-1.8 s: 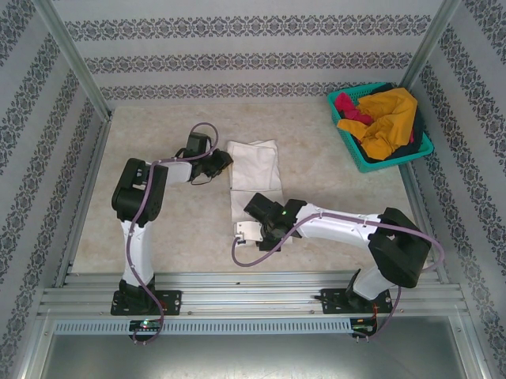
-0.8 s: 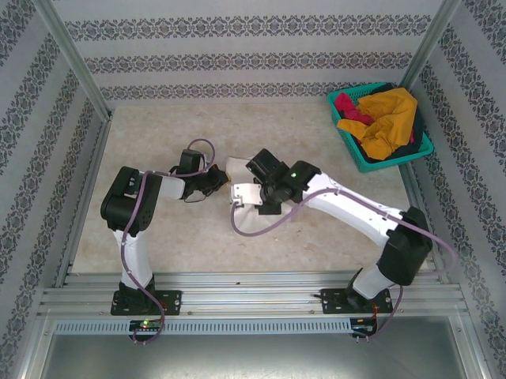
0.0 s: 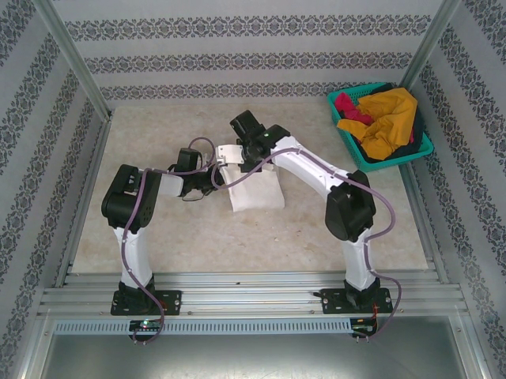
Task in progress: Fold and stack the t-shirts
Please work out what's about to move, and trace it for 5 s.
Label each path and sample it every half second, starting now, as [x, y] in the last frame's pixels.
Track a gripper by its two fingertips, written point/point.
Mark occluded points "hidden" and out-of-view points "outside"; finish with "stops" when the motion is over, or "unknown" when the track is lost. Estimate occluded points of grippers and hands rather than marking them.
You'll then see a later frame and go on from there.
robot's left gripper: [225, 177]/[225, 177] [225, 177]/[225, 177] [225, 177]/[225, 177] [225, 177]/[225, 177] [225, 177]/[225, 177] [225, 177]/[225, 177] [225, 177]/[225, 177] [225, 177]/[225, 177] [212, 183]/[220, 177] [221, 166]/[230, 162] [242, 170]/[244, 170]
robot's right gripper: [240, 158]/[240, 158] [240, 149]/[240, 149] [240, 156]/[240, 156] [244, 152]/[244, 152] [246, 149]/[246, 149] [248, 154]/[248, 154] [245, 157]/[245, 157] [248, 160]/[248, 160] [248, 165]/[254, 147] [258, 146]/[274, 141] [256, 160]/[266, 163]

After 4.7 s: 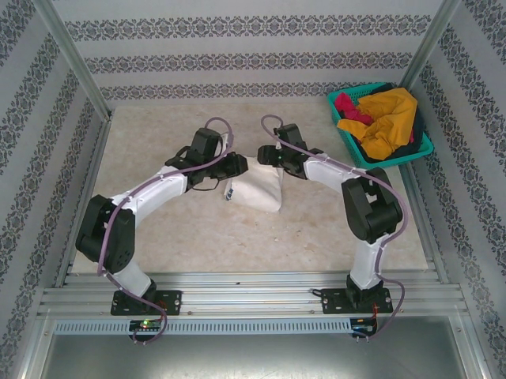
white t-shirt: [255, 184] [255, 185] [255, 185] [256, 186] [257, 186] [258, 186] [258, 187] [258, 188] [258, 188] [257, 188] [220, 183]
robot's left gripper: [238, 160]/[242, 158] [237, 184]/[239, 184] [240, 189]/[243, 188] [236, 183]/[245, 179] [226, 158]/[233, 156] [232, 161]/[232, 161] [240, 159]/[241, 159] [217, 157]/[239, 151] [255, 153]/[282, 158] [273, 179]/[282, 183] [244, 178]/[244, 178]
robot's right gripper: [260, 153]/[274, 154] [258, 162]/[267, 165] [259, 162]/[270, 166] [267, 152]/[283, 156] [269, 164]/[270, 164] [273, 163]/[273, 163] [282, 172]/[282, 172] [270, 168]/[280, 172] [317, 164]/[335, 177] [338, 179]/[358, 192] [310, 183]/[331, 191]

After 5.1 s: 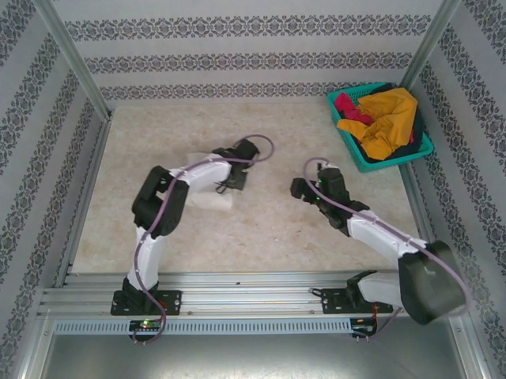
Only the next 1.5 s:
white t-shirt: [208, 181] [147, 179] [119, 179] [117, 180]
robot's left gripper: [225, 174]/[225, 174] [155, 168]/[155, 168] [127, 172]/[137, 175] [138, 167]/[167, 168]
robot's right gripper: [295, 181]/[316, 186] [251, 179]/[272, 177] [250, 179]/[272, 176] [292, 167]/[320, 165]

